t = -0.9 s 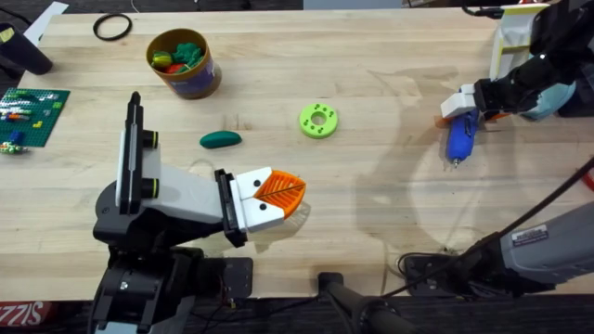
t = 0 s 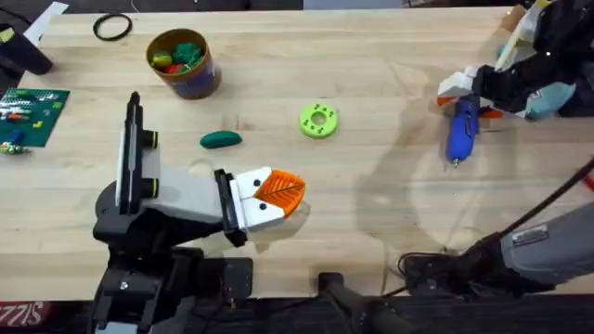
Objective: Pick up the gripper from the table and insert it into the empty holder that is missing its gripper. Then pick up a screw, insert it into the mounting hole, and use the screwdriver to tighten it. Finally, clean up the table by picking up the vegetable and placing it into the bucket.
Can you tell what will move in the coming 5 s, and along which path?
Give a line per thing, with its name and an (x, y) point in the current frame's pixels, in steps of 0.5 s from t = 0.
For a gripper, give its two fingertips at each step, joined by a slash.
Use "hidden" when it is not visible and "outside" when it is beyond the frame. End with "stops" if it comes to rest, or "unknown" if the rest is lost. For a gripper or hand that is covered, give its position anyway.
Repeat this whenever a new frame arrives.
left gripper: (304, 183)/(305, 186) (304, 183)/(305, 186) (304, 183)/(305, 186) (304, 183)/(305, 186) (304, 183)/(305, 186) (304, 183)/(305, 186) (304, 183)/(305, 186) (304, 183)/(305, 186) (304, 181)/(305, 185) (298, 171)/(301, 177) (278, 145)/(288, 156)
right gripper: (438, 103)/(481, 116) (437, 103)/(480, 116) (435, 108)/(480, 120) (433, 111)/(480, 121) (432, 112)/(480, 121) (432, 111)/(480, 121) (432, 111)/(480, 121) (432, 111)/(480, 121) (432, 112)/(480, 121) (435, 113)/(479, 123) (441, 115)/(464, 128)

